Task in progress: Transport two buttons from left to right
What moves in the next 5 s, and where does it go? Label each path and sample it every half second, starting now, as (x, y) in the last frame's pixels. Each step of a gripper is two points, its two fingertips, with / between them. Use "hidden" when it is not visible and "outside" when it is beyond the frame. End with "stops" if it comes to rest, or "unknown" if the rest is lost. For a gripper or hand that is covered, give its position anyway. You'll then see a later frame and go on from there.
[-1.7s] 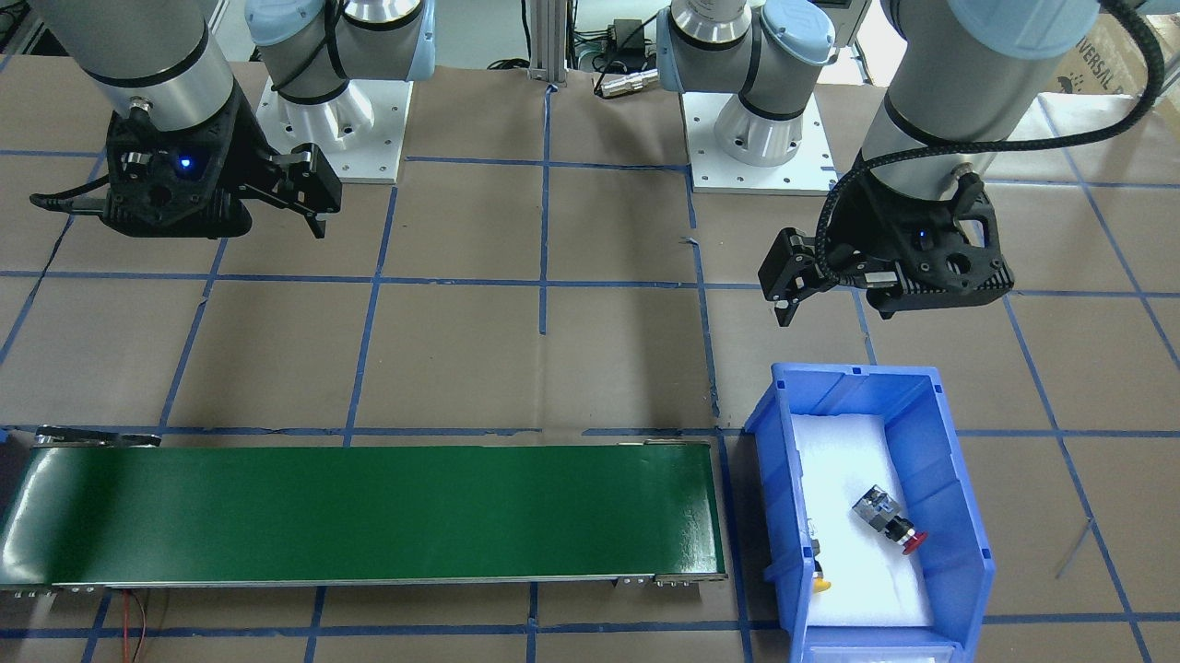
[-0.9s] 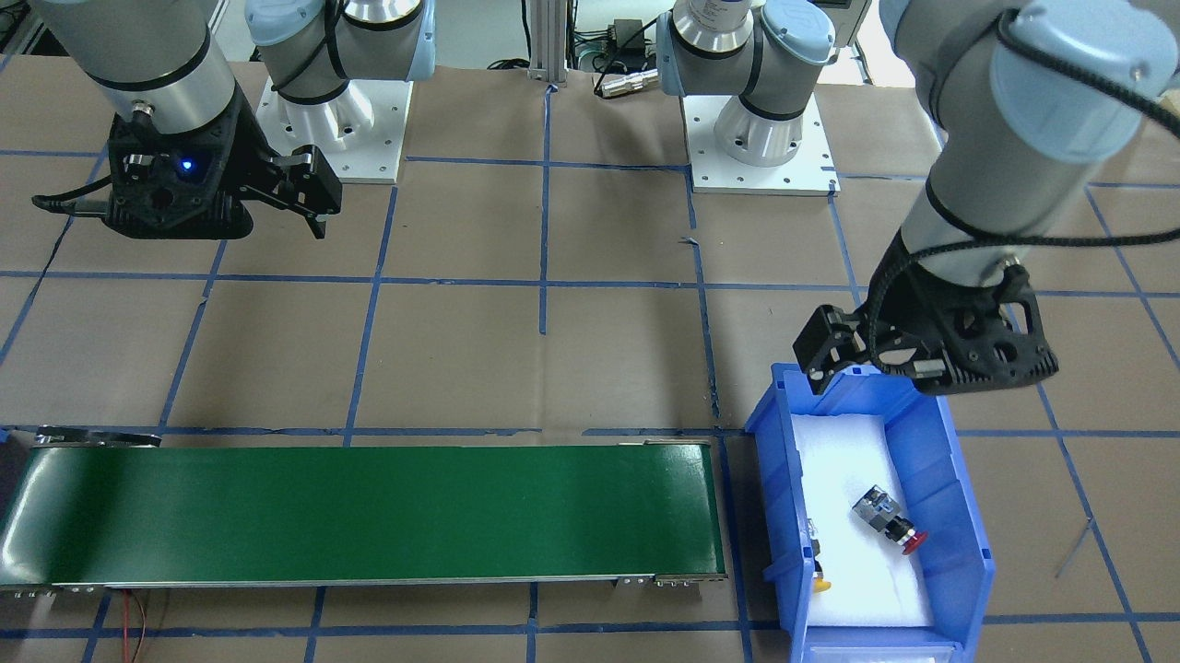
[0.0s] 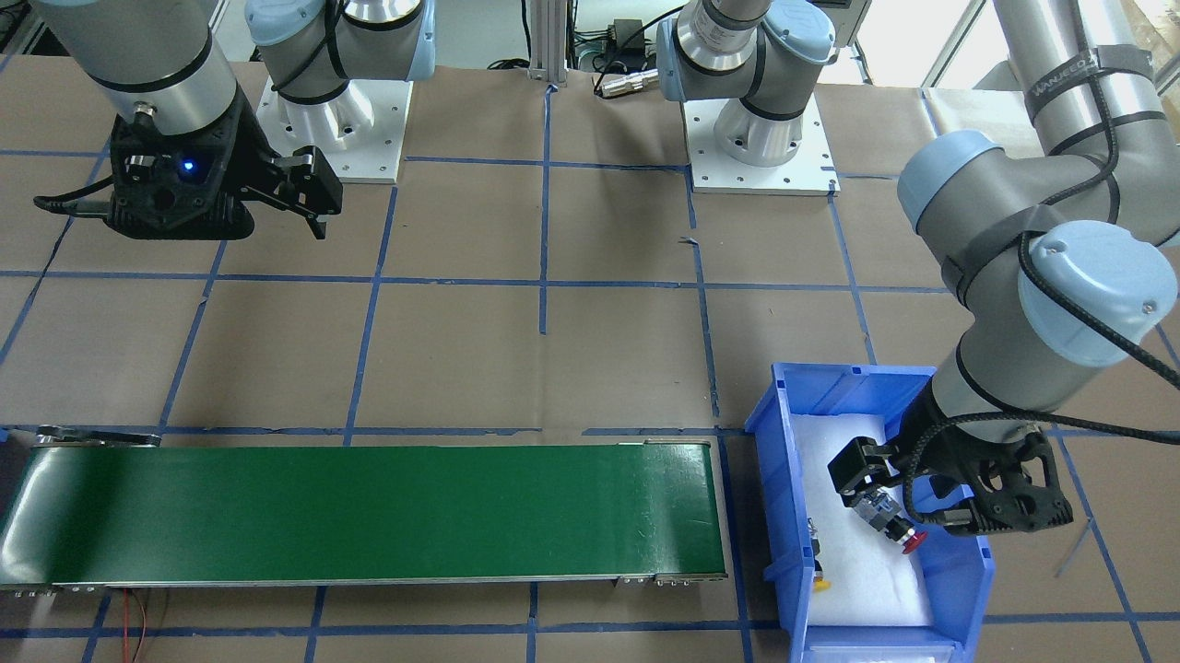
robot's left gripper: (930, 489)/(847, 497) (921, 496)/(845, 511) (924, 487)/(856, 516) (900, 480)/(854, 506) (905, 474)/(860, 500) (897, 476)/(853, 502) (893, 476)/(849, 502) (897, 475)/(854, 500) (889, 475)/(847, 499) (881, 481)/(852, 498) (894, 486)/(873, 499)
robot's right gripper: (321, 234)/(225, 235) (321, 244)/(224, 245) (319, 252)/(221, 253) (320, 226)/(219, 229) (328, 216)/(228, 217) stops

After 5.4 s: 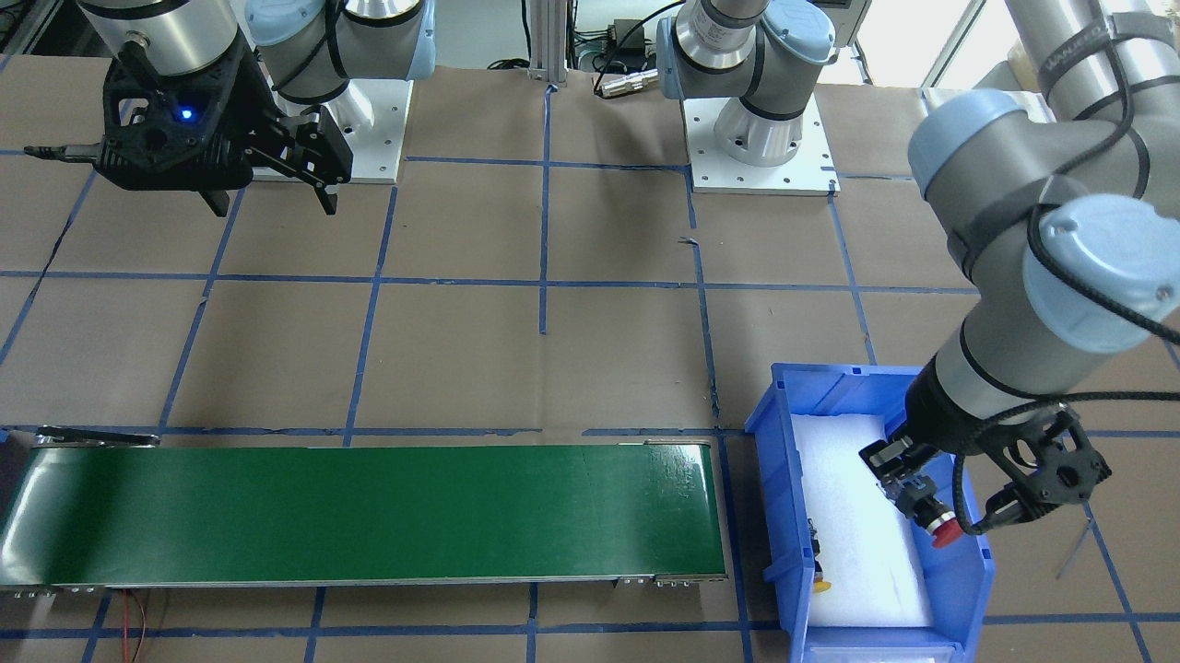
red push button: (926, 508) (830, 512) (735, 515) (674, 517) (656, 513) (632, 505) (620, 510) (608, 514) (597, 516) (587, 516) (576, 516)
robot's left gripper: (904, 464)/(880, 477) (812, 441)/(785, 455) (709, 457)/(682, 469) (668, 473)/(642, 484) (647, 467)/(622, 478) (653, 466)/(614, 483) (733, 477)/(659, 507) (911, 505)/(831, 524) (935, 514)/(855, 527) (939, 518)/(864, 533) (962, 506)/(892, 532)

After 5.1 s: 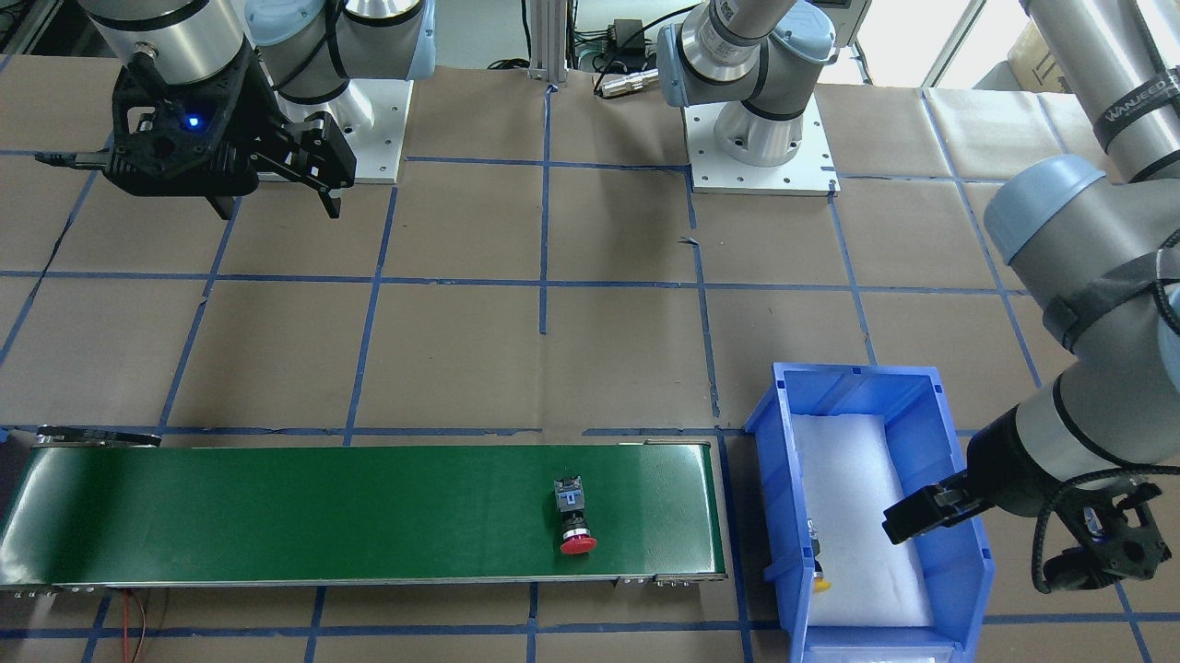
red push button: (573, 516) (561, 516) (549, 517) (536, 518) (521, 518) (509, 518) (503, 519) hidden hidden hidden hidden
robot's left gripper: (963, 500)/(898, 534) (958, 476)/(914, 535) (894, 356)/(866, 428) (883, 315)/(853, 387) (900, 381)/(894, 462) (891, 426)/(905, 510) (869, 437)/(893, 518) (850, 459)/(878, 538) (857, 494)/(880, 576) (848, 507)/(865, 589) (822, 514)/(836, 595)
robot's right gripper: (336, 214)/(238, 215) (336, 213)/(238, 214) (336, 235)/(237, 237) (395, 321)/(301, 328) (478, 419)/(393, 428) (509, 477)/(428, 481) (522, 497)/(444, 500) (519, 498)/(448, 500) (491, 503)/(463, 504) (409, 503)/(380, 507) (195, 431)/(161, 437)

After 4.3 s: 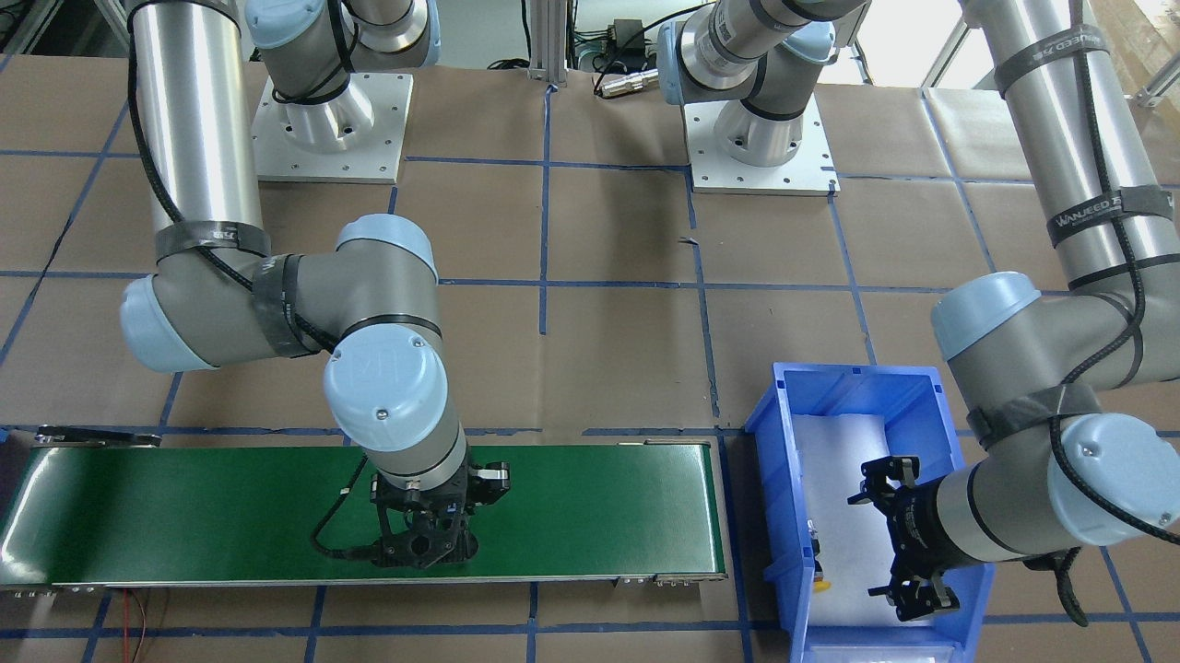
robot's left gripper: (855, 505)/(875, 587) (834, 512)/(849, 593) (815, 515)/(828, 595) (812, 521)/(824, 600) (808, 515)/(820, 592) (804, 512)/(816, 589) (803, 516)/(815, 592) (803, 521)/(816, 595) (799, 528)/(810, 595) (810, 532)/(820, 597) (859, 524)/(875, 592)
robot's right gripper: (461, 506)/(433, 509) (296, 469)/(265, 473) (74, 398)/(39, 405) outside outside outside outside outside outside outside outside

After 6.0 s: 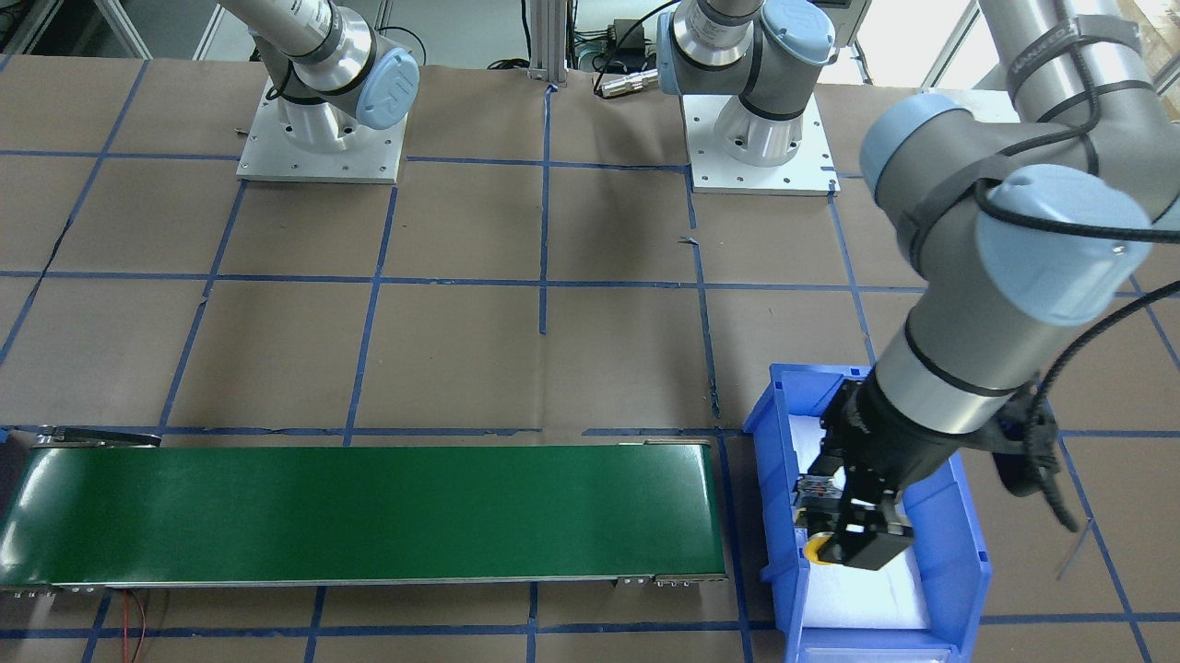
yellow push button: (819, 521) (744, 520) (669, 518) (640, 518) (631, 519) (620, 519) (609, 519) (596, 519) (583, 519) (570, 520) (557, 521)
robot's left gripper: (778, 479)/(784, 552) (684, 491)/(676, 559) (663, 485)/(652, 550) (660, 471)/(647, 542) (677, 470)/(666, 547) (845, 481)/(836, 560) (986, 428)/(956, 491) (979, 417)/(952, 482) (975, 416)/(950, 482) (963, 415)/(936, 480) (948, 400)/(919, 464)
robot's right gripper: outside (34, 374)/outside (178, 355)/(71, 374) (206, 355)/(101, 370) (245, 350)/(138, 364) (268, 354)/(163, 370) (364, 393)/(266, 405) (380, 413)/(285, 422) (369, 415)/(273, 423) stops

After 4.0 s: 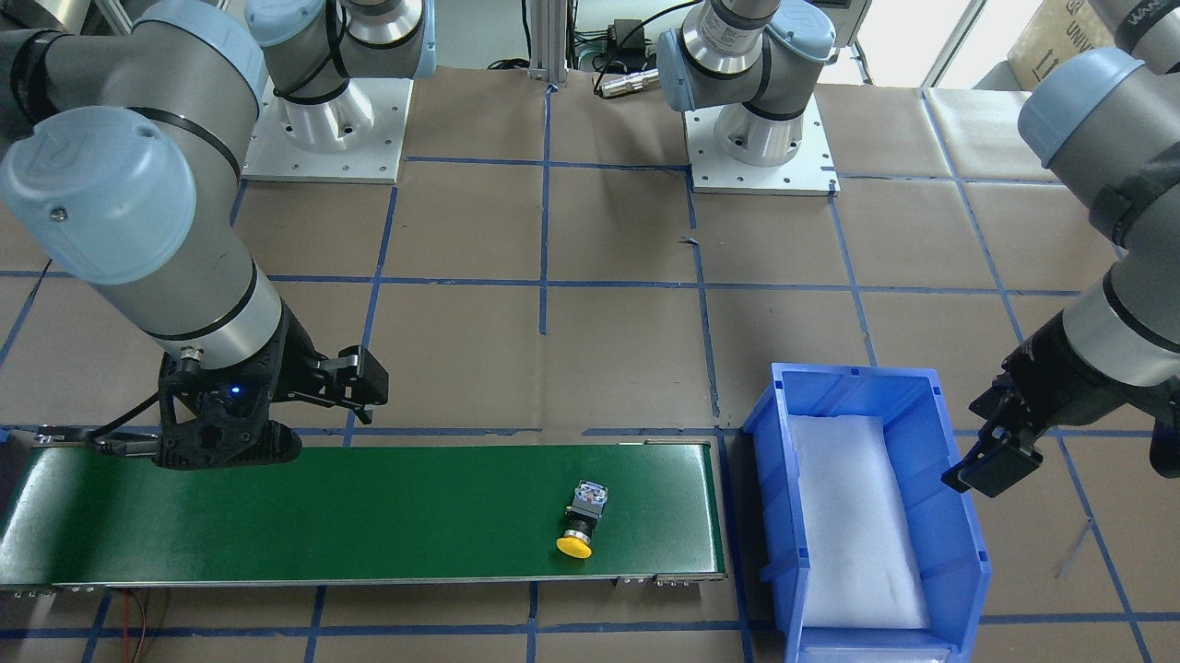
yellow push button: (583, 519) (570, 520) (557, 521) (544, 521) (529, 521) (516, 521) (504, 522) (493, 523) (482, 524) (390, 517) (265, 507)
robot's left gripper: (975, 416)/(950, 482) (963, 415)/(936, 480) (948, 400)/(919, 464) (965, 419)/(920, 472) (949, 429)/(884, 472) (949, 399)/(867, 428) (925, 328)/(843, 351) (909, 289)/(828, 310) (899, 274)/(816, 294) (902, 264)/(819, 284) (895, 283)/(815, 304)
robot's right gripper: (369, 415)/(273, 423) (366, 416)/(271, 424) (366, 417)/(271, 425) (371, 417)/(276, 424) (405, 466)/(317, 457) (456, 495)/(377, 474) (503, 483)/(430, 457) (524, 487)/(452, 461) (524, 515)/(456, 495) (497, 516)/(465, 510) (372, 507)/(335, 505)

